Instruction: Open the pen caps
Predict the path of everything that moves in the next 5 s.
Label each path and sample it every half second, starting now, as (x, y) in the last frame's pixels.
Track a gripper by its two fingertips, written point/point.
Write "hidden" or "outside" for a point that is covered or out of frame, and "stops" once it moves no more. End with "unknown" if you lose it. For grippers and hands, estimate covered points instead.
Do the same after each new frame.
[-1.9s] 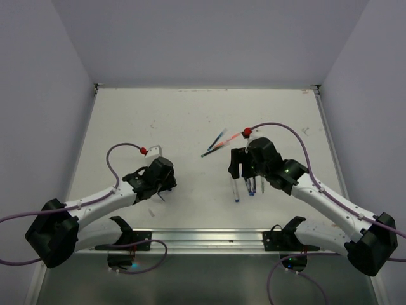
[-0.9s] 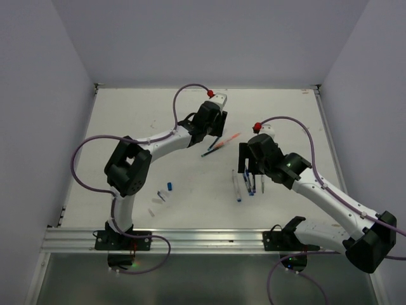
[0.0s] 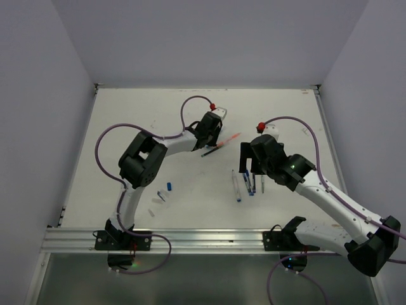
blue pen: (217, 140) (204, 144) (201, 138) (199, 156) (197, 157) (197, 158) (199, 157) (203, 164) (212, 185) stops
robot's left gripper: (212, 139)/(215, 140) (205, 143)/(205, 143) (198, 146)/(198, 146) (197, 160)/(197, 160) (194, 161)/(194, 161) (196, 162)/(196, 162) (199, 161)/(199, 161) (191, 161)/(202, 163) (199, 157)/(206, 162) (207, 166)/(210, 171) (209, 168)/(209, 168)
robot's right gripper: (242, 164)/(266, 163) (237, 165)/(260, 164) (218, 161)/(237, 160) (204, 157)/(215, 157) (198, 152)/(207, 153) (199, 151)/(203, 151) (196, 153)/(198, 154) (201, 162)/(202, 162) (207, 185)/(207, 184) (205, 186)/(205, 185) (204, 184)/(204, 184)

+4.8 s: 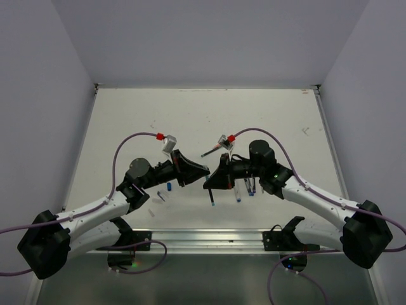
blue pen: (209, 186) (212, 189) (224, 190) (229, 188) stops
dark green pen: (214, 150) (214, 150) (214, 150) (214, 150) (214, 150) (214, 150) (214, 150) (214, 150) (215, 150) (214, 148) (206, 146)
orange pen: (227, 140) (227, 140) (227, 140) (227, 140) (227, 140) (227, 140) (227, 140) (227, 140) (227, 140) (218, 128) (210, 105)
white marker with blue end: (235, 186) (235, 186) (235, 186) (235, 186) (237, 186) (242, 186) stops
robot's left gripper: (209, 170)/(209, 171) (205, 154)/(205, 154) (196, 151)/(196, 151) (185, 176)/(186, 176) (177, 185)/(177, 185) (171, 186)/(176, 185) (172, 178)/(181, 177) (201, 147)/(210, 151) (205, 146)/(214, 151) (208, 151)/(209, 152) (209, 159)/(209, 159)
robot's right gripper: (204, 185)/(204, 185) (207, 184)/(207, 184) (219, 185)/(220, 185) (227, 183)/(228, 182) (227, 182)/(232, 181) (223, 178)/(235, 175) (223, 173)/(240, 168) (233, 171)/(254, 167) (237, 167)/(259, 164) stops

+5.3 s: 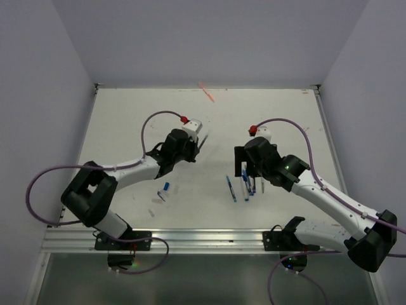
dark green pen: (201, 144) (198, 137) (199, 141) (202, 145) (204, 150) (207, 160) (212, 178) (210, 181) (210, 179) (213, 180) (224, 192)
robot's left gripper: (198, 150)/(198, 150) (194, 141)/(194, 141) (196, 155)/(196, 155) (198, 154)/(198, 154) (200, 157)/(200, 157) (198, 155)/(204, 159) (204, 159)/(207, 166) (206, 161)/(208, 167) (209, 165)/(209, 166) (207, 150)/(207, 150) (184, 142)/(184, 142)
robot's right gripper: (237, 167)/(261, 165) (231, 169)/(253, 167) (215, 155)/(222, 155) (203, 148)/(210, 148) (199, 147)/(202, 148) (205, 160)/(205, 160) (208, 179)/(209, 179) (206, 182)/(207, 182) (205, 181)/(206, 181) (208, 181)/(209, 181) (221, 189)/(221, 189)

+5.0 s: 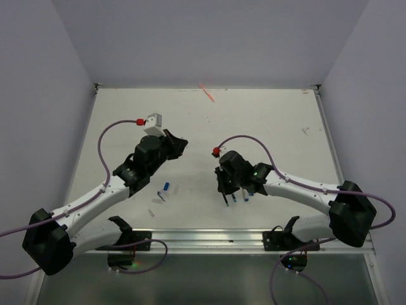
robot's left gripper: (185, 141)/(186, 141) (171, 166)/(171, 166) (172, 178)/(172, 178) (169, 177)/(176, 176) (168, 169)/(179, 167) (172, 162)/(185, 160) (173, 162)/(186, 161) (175, 162)/(188, 161) (174, 158)/(187, 156) (172, 154)/(185, 153) (170, 153)/(183, 152)
robot's right gripper: (220, 189)/(220, 188) (228, 188)/(229, 188) (228, 188)/(230, 187) (224, 188)/(232, 185) (213, 170)/(232, 164) (204, 124)/(224, 117) (209, 99)/(227, 94) (205, 105)/(221, 100) (203, 105)/(216, 100) (206, 103)/(215, 99) (207, 102)/(212, 100)

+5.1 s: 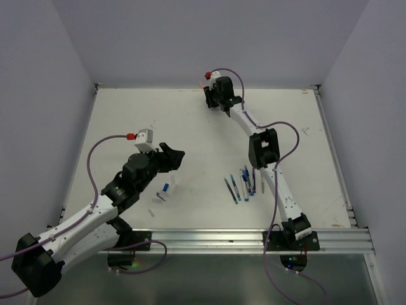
orange pen: (207, 92) (205, 93) (205, 101) (207, 126) (214, 149) (220, 161) (221, 168) stops
robot's left gripper: (170, 153)/(183, 152) (170, 153)/(183, 151) (170, 155)/(184, 154) (171, 159)/(184, 157) (183, 159)/(194, 156) (195, 161)/(205, 158) (203, 162)/(212, 158) (211, 156)/(218, 151) (217, 152)/(217, 152) stops
robot's right gripper: (207, 102)/(212, 100) (210, 101)/(211, 100) (209, 103)/(210, 103) (212, 133)/(213, 133) (222, 164)/(224, 164) (229, 175)/(230, 175) (229, 179)/(230, 179) (230, 180)/(231, 179) (229, 181)/(230, 180) (218, 175)/(232, 167) (215, 176)/(222, 172)

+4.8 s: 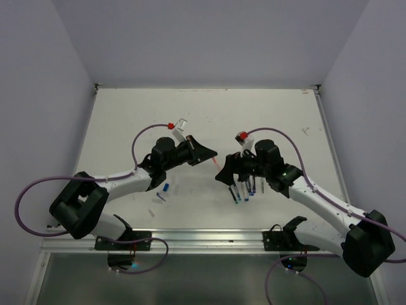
orange pen: (220, 170) (220, 170) (217, 171) (216, 168) (215, 161) (213, 155) (210, 154) (210, 156) (215, 148) (225, 141) (228, 153)
robot's left gripper: (216, 153)/(216, 153) (216, 154)/(216, 154) (210, 158)/(217, 156) (199, 153)/(209, 152) (201, 172)/(208, 173) (209, 176)/(216, 177) (215, 172)/(219, 172) (217, 173)/(217, 173) (212, 176)/(212, 176) (202, 187)/(202, 187) (193, 178)/(193, 178)
robot's right gripper: (216, 177)/(228, 170) (215, 175)/(219, 173) (214, 173)/(215, 173) (215, 170)/(216, 170) (215, 163)/(216, 163) (209, 157)/(210, 157) (207, 157)/(208, 158) (208, 158)/(209, 158) (207, 159)/(208, 159) (224, 138)/(225, 138) (228, 156)/(229, 156)

